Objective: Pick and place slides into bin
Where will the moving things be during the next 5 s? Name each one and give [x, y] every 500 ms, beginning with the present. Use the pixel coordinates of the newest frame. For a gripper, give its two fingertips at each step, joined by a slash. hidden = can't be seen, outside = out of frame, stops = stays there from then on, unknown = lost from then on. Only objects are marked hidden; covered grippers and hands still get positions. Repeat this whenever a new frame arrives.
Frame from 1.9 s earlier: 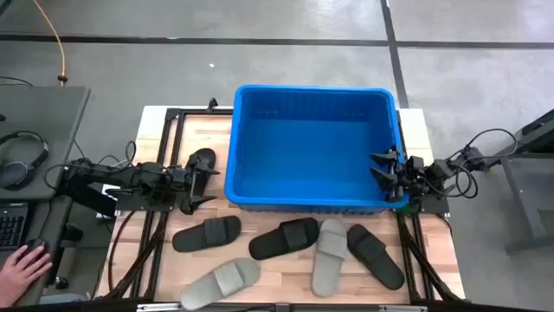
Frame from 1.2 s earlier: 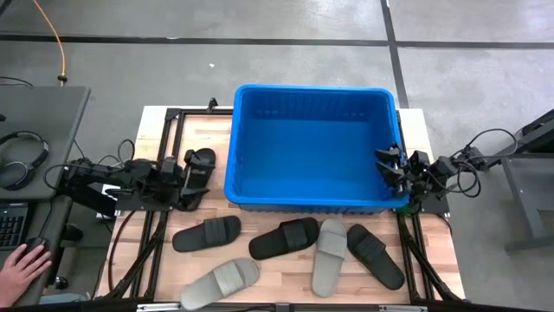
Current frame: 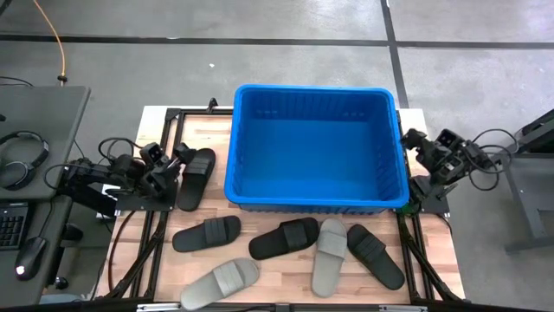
robot's left gripper: [197, 152]/[182, 168] [198, 149]/[183, 162] [199, 139]/[192, 152] [200, 145]/[201, 150] [201, 183]/[201, 183] [192, 198]/[192, 199] [190, 213]/[190, 213] [188, 211]/[188, 211] [198, 203]/[198, 203] [202, 190]/[202, 201] [202, 176]/[205, 187]
robot's right gripper: [424, 139]/[412, 131] [420, 135]/[409, 124] [381, 148]/[376, 139] [367, 169]/[362, 160] [367, 171]/[362, 162] [364, 169]/[361, 161] [364, 169]/[361, 161] [363, 169]/[361, 161] [364, 171]/[361, 162] [363, 173]/[360, 164] [358, 177]/[356, 167]

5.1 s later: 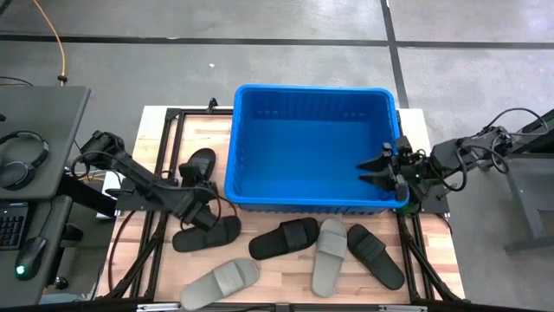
robot's left gripper: [202, 175]/[205, 186] [201, 190]/[205, 198] [201, 206]/[206, 207] [222, 206]/[225, 206] [221, 207]/[224, 206] [224, 209]/[224, 209] [209, 228]/[210, 228] [203, 235]/[213, 235] [207, 236]/[218, 236] [211, 234]/[217, 234] [216, 235]/[217, 235]
robot's right gripper: [358, 178]/[355, 169] [360, 179]/[357, 169] [362, 180]/[359, 170] [367, 192]/[361, 182] [372, 201]/[364, 190] [373, 199]/[364, 189] [373, 199]/[364, 189] [368, 196]/[360, 187] [355, 195]/[350, 187] [350, 199]/[345, 190] [350, 199]/[345, 190]

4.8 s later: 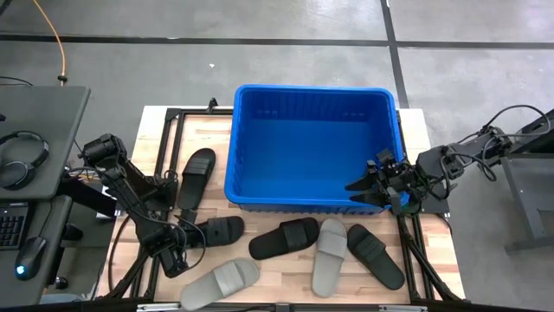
dark gray slide sandal: [210, 233] [210, 235] [210, 235] [210, 207] [209, 169] [208, 132] [213, 103] [246, 97] [280, 95] [300, 102] [304, 105]
robot's left gripper: [215, 234]/[217, 234] [218, 238]/[218, 238] [217, 242]/[217, 242] [211, 214]/[211, 214] [217, 177]/[217, 177] [217, 129]/[217, 129] [227, 112]/[227, 112] [251, 99]/[251, 99] [284, 106]/[284, 107] [302, 116]/[302, 116] [303, 117]/[303, 117]
robot's right gripper: [350, 199]/[345, 190] [350, 199]/[346, 190] [354, 197]/[349, 188] [357, 198]/[350, 189] [357, 197]/[350, 188] [354, 188]/[348, 177] [348, 166]/[346, 155] [337, 144]/[339, 134] [334, 131]/[336, 121] [336, 128]/[338, 114] [336, 122]/[337, 111]

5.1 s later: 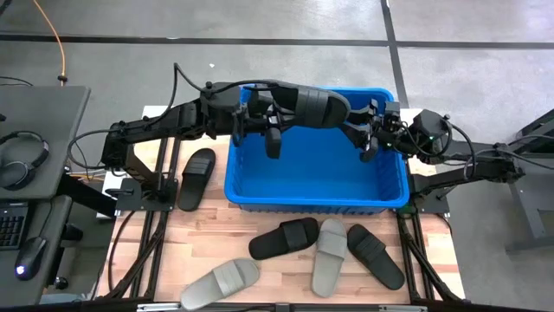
dark gray slide sandal: [304, 105] [307, 104] [319, 101] [329, 114] [330, 126] [316, 134] [302, 143] [302, 143] [303, 143] [304, 140] [313, 110]
robot's left gripper: [305, 117]/[305, 118] [305, 117]/[306, 118] [300, 118]/[301, 119] [271, 99]/[278, 113] [277, 114]/[281, 128] [281, 120]/[285, 137] [285, 136]/[287, 154] [289, 144]/[290, 157] [290, 148]/[291, 151] [291, 145]/[291, 149] [304, 123]/[306, 125]
robot's right gripper: [336, 121]/[337, 112] [337, 114]/[337, 113] [356, 103]/[356, 103] [368, 115]/[368, 114] [359, 119]/[359, 118] [342, 125]/[342, 125] [332, 129]/[332, 129] [331, 130]/[331, 130] [331, 130]/[331, 130] [351, 123]/[356, 110] [361, 121]/[365, 108]

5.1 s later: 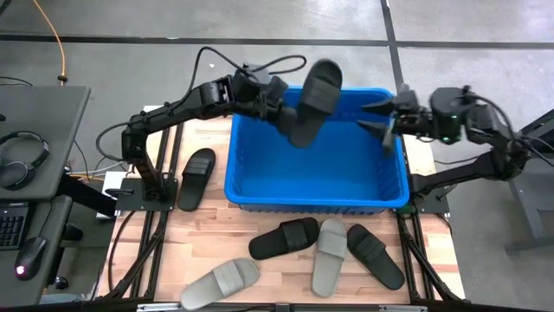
dark gray slide sandal: [315, 102] [326, 107] [335, 105] [334, 107] [334, 109] [343, 110] [338, 124] [314, 133] [310, 143] [311, 146] [306, 146]
robot's left gripper: [303, 118]/[305, 120] [317, 124]/[319, 124] [327, 121]/[329, 120] [327, 123]/[329, 122] [326, 123]/[328, 122] [321, 124]/[330, 121] [288, 112]/[296, 115] [263, 95]/[266, 101] [248, 101]/[252, 108] [249, 109]/[254, 117] [248, 109]/[254, 117]
robot's right gripper: [354, 122]/[358, 109] [332, 118]/[338, 104] [334, 111]/[341, 98] [339, 104]/[344, 95] [341, 99]/[341, 99] [349, 98]/[349, 98] [340, 110]/[340, 110] [312, 119]/[312, 119] [311, 130]/[311, 130] [311, 133]/[311, 133] [304, 135]/[304, 135]

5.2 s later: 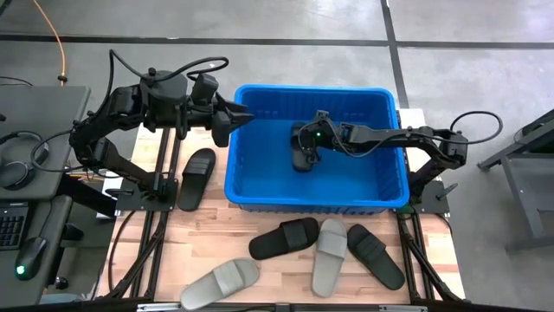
robot's left gripper: [248, 109]/[254, 117] [247, 108]/[253, 116] [246, 107]/[252, 116] [246, 108]/[252, 116] [246, 108]/[252, 116] [246, 113]/[251, 122] [239, 134]/[243, 143] [224, 161]/[226, 171] [212, 181]/[216, 191] [223, 224]/[231, 233] [238, 256]/[243, 270]
robot's right gripper: [302, 134]/[302, 134] [301, 133]/[301, 133] [304, 133]/[304, 133] [304, 136]/[304, 136] [304, 139]/[305, 131] [309, 133]/[312, 124] [321, 123]/[325, 116] [333, 134]/[332, 129] [336, 150]/[333, 144] [350, 192]/[344, 185] [364, 219]/[357, 212]

